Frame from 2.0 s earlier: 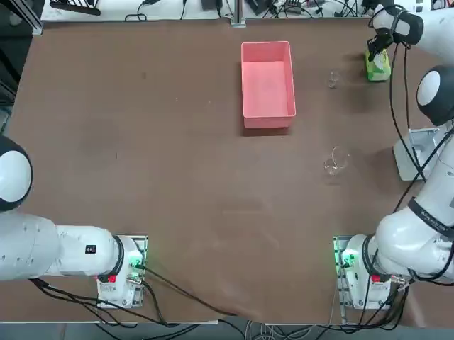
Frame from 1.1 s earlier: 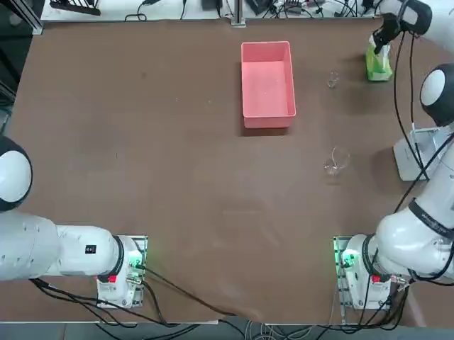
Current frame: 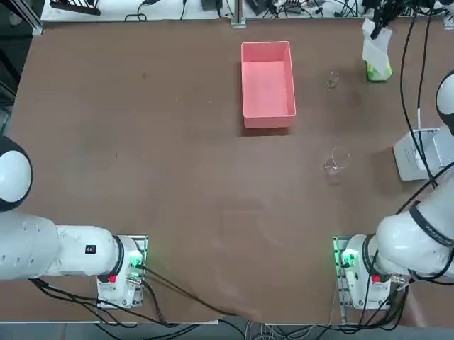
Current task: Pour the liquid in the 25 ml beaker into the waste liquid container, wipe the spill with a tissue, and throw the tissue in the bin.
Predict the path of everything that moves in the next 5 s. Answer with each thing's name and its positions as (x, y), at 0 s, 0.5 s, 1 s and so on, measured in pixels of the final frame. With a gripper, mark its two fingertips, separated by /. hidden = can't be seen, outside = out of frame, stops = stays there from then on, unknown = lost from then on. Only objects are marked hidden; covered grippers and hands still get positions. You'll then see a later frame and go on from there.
white tissue: (376, 47) (355, 43) (332, 45) (310, 63) (303, 72) (302, 76) (301, 76) (300, 78) (300, 81) (299, 83) (299, 86)
right gripper: (372, 38)/(375, 39) (349, 36)/(351, 38) (324, 41)/(327, 42) (306, 55)/(309, 57) (300, 62)/(302, 64) (298, 67)/(300, 68) (297, 68)/(299, 69) (295, 69)/(297, 72) (294, 72)/(296, 74) (293, 75)/(295, 77) (292, 76)/(294, 78)

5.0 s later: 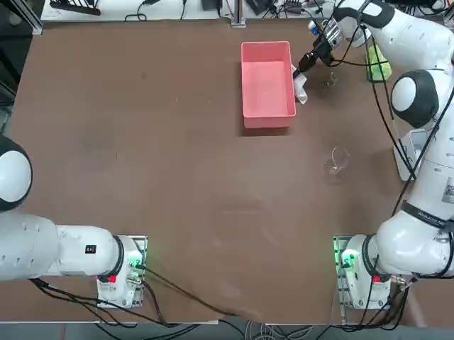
white tissue: (299, 86) (298, 88) (298, 89) (298, 90) (298, 90) (298, 91) (298, 91) (298, 91) (298, 90) (298, 86) (297, 76)
right gripper: (292, 76)/(294, 78) (292, 77)/(294, 78) (292, 77)/(294, 79) (292, 78)/(294, 79) (292, 79)/(294, 80) (292, 79)/(294, 80) (292, 79)/(294, 80) (292, 79)/(294, 80) (292, 78)/(294, 79) (292, 75)/(293, 76) (292, 67)/(294, 69)

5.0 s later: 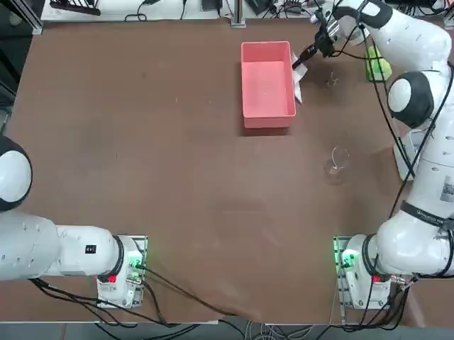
white tissue: (297, 76) (306, 64) (330, 55) (347, 60) (375, 72) (400, 91) (422, 112) (435, 130) (440, 140) (437, 142) (436, 143)
right gripper: (292, 67)/(294, 69) (307, 53)/(309, 55) (326, 48)/(328, 50) (348, 52)/(350, 54) (375, 67)/(377, 68) (403, 87)/(406, 88) (428, 106)/(431, 108) (446, 120)/(448, 122) outside outside outside

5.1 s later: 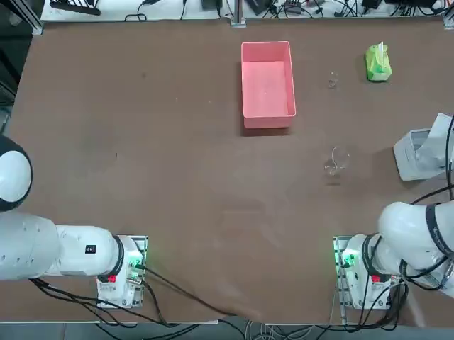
white tissue: (436, 143) (436, 142) (436, 142) (434, 137) (432, 134) (430, 136) (429, 139) (427, 145) (425, 150) (423, 154) (423, 154)
right gripper: outside outside outside (448, 124)/(450, 125) (437, 123)/(439, 125) (431, 123)/(434, 125) (429, 118)/(431, 120) (426, 99)/(429, 102) (424, 80)/(427, 83) (419, 61)/(424, 63) (405, 42)/(421, 37)

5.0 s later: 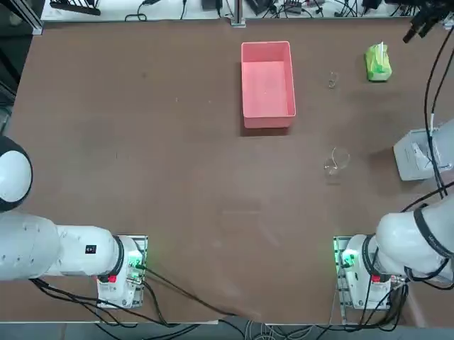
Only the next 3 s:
right gripper: (405, 42)/(421, 37) (384, 30)/(407, 32) (380, 18)/(405, 23) (386, 20)/(411, 21) (382, 21)/(408, 22) (378, 23)/(404, 23) (375, 25)/(401, 23)

